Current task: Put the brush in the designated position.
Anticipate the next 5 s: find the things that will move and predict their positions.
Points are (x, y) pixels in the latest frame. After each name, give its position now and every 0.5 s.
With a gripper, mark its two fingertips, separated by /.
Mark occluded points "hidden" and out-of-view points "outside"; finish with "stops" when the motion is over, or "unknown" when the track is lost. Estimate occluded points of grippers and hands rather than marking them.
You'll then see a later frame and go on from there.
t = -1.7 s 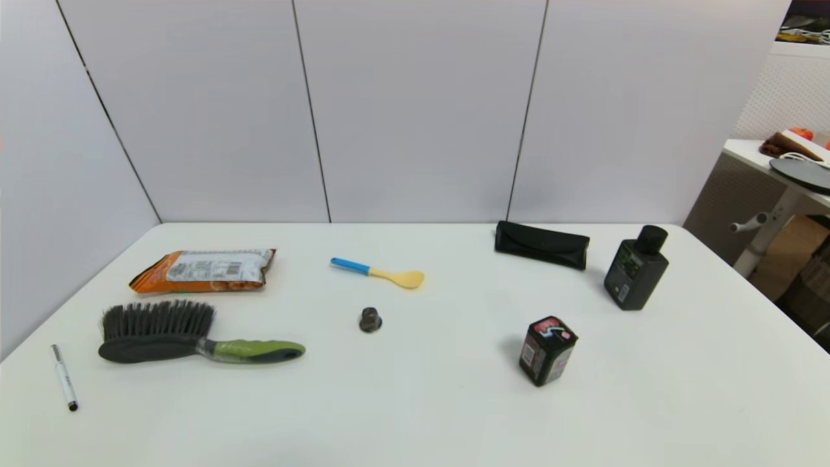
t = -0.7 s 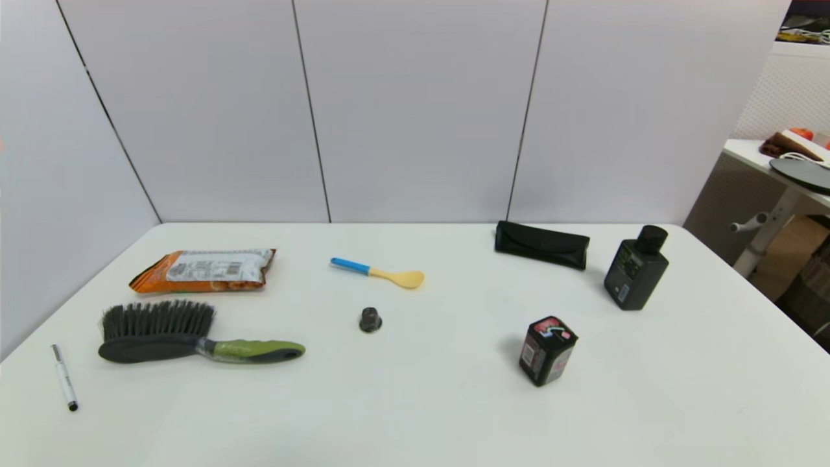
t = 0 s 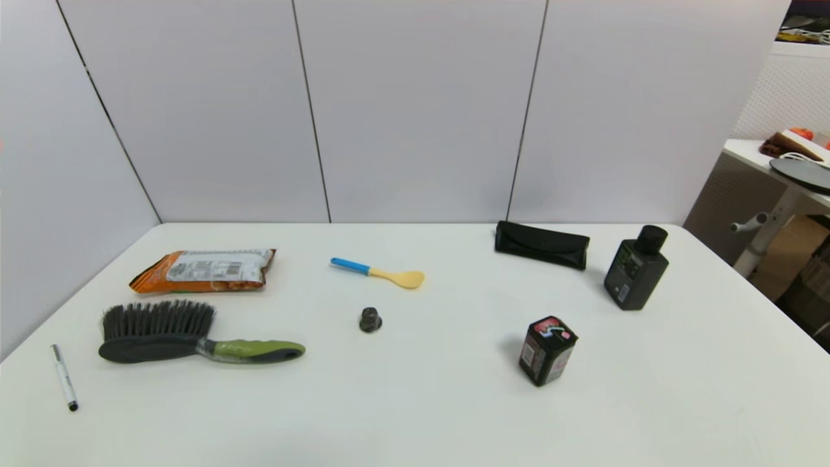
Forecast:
robot's left gripper: outside outside (120, 169)/(122, 251) (187, 299)/(118, 369) (199, 326)/(146, 394) (213, 316)/(174, 380) (226, 316)/(190, 376) (227, 320)/(191, 379) (226, 323)/(190, 382) (225, 324)/(190, 383) (214, 343)/(200, 364)

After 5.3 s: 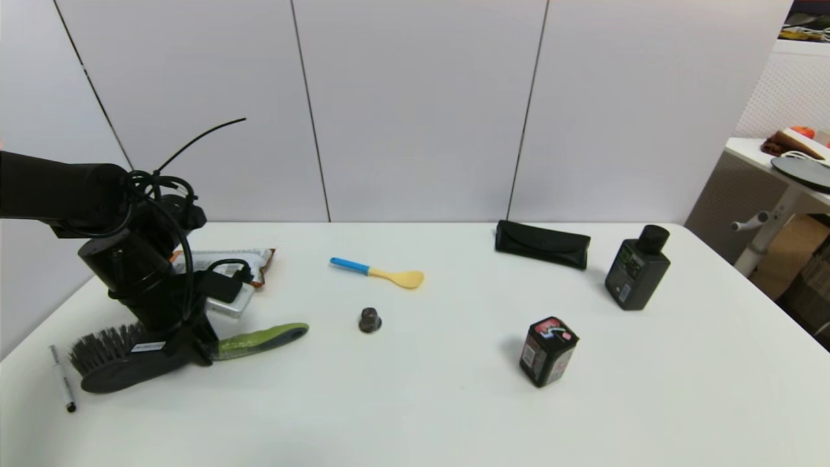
black brush with green handle: (183, 353) (175, 329) (132, 222) (101, 218) (105, 215) (147, 217) (185, 218) (199, 220) (214, 221) (224, 225) (228, 232)
robot's left gripper: (210, 352)/(205, 361) (198, 325)/(193, 334) (134, 221)/(132, 231) (104, 209)/(100, 219) (111, 215)/(103, 223) (165, 188)/(157, 194) (186, 209)/(179, 215) (207, 214)/(202, 220) (214, 212)/(210, 218) (220, 221)/(215, 227) (223, 230)/(218, 236)

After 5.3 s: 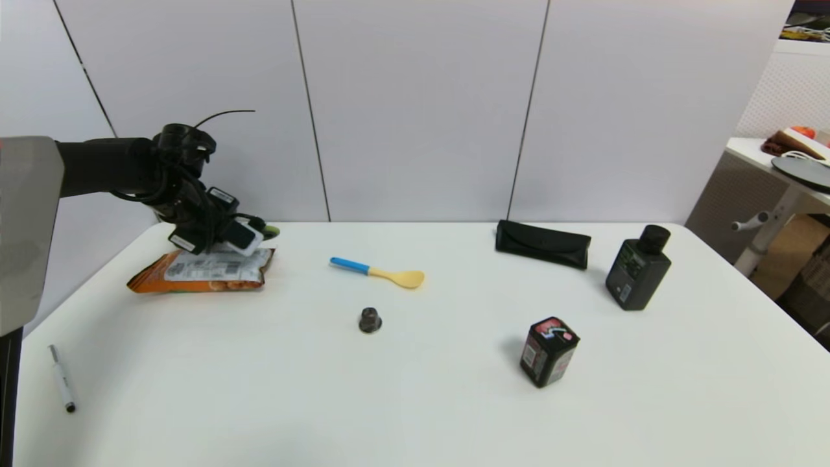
robot's left gripper: (224, 232)/(219, 238) (229, 228)/(216, 243) (235, 211)/(209, 242) (193, 115)/(174, 171) outside/(1, 39) outside outside/(44, 449) outside outside stops

